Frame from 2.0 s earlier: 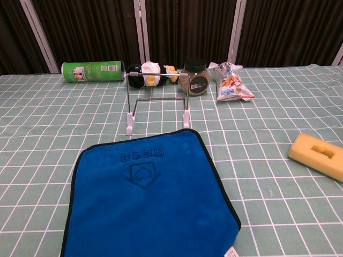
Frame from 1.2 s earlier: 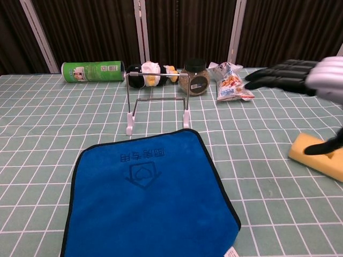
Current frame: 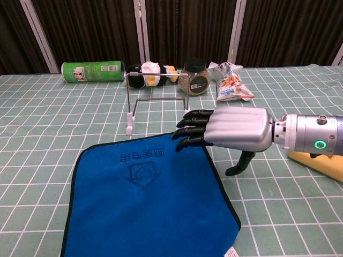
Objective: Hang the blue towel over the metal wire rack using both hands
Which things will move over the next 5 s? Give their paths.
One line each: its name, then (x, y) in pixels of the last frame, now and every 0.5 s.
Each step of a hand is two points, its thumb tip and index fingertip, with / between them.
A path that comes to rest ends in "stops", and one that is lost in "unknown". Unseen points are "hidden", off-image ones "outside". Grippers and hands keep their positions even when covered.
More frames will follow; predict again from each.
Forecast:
left robot hand: outside outside outside outside outside (38, 193)/(77, 157) (43, 201)/(81, 169) (56, 208)/(94, 178) (68, 209)/(105, 183) (78, 207)/(115, 180) (83, 199)/(117, 177)
right robot hand: (226, 173)/(176, 150) (218, 178)/(170, 158) (209, 175)/(170, 160) (202, 171)/(187, 168) (200, 168)/(194, 168) (201, 162)/(194, 161) (202, 163)/(195, 163) (202, 165)/(196, 164) stops

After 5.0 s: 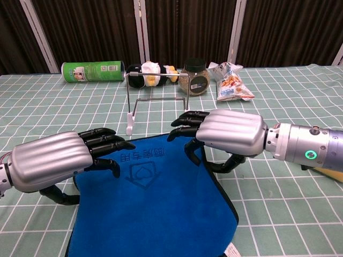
blue towel: (151, 199) (153, 200) (153, 194) (137, 138) (138, 84) (132, 51) (133, 73) (137, 88) (146, 96) (149, 94) (149, 97)
left robot hand: (83, 199)/(117, 177) (89, 196)/(105, 188) (91, 174)/(102, 168) (79, 96)/(94, 83) (82, 39)/(98, 25) (77, 10)/(92, 0) (82, 37)/(96, 26) (89, 58)/(101, 48) (93, 71)/(105, 61) (93, 71)/(105, 62) (93, 75)/(103, 66)
right robot hand: (205, 165)/(198, 164) (205, 165)/(199, 165) (203, 153)/(196, 151) (198, 98)/(189, 94) (198, 42)/(189, 32) (191, 14)/(182, 1) (189, 43)/(181, 33) (191, 60)/(182, 49) (202, 71)/(195, 60) (206, 66)/(199, 57) (208, 71)/(203, 63)

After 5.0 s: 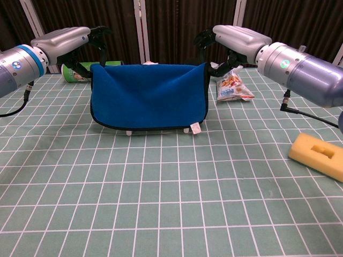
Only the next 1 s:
blue towel: (149, 97) (146, 101) (144, 102)
left robot hand: (93, 75)/(103, 66) (86, 88)/(100, 50) (52, 83)/(65, 26)
right robot hand: (208, 71)/(203, 63) (214, 84)/(199, 55) (262, 85)/(240, 30)

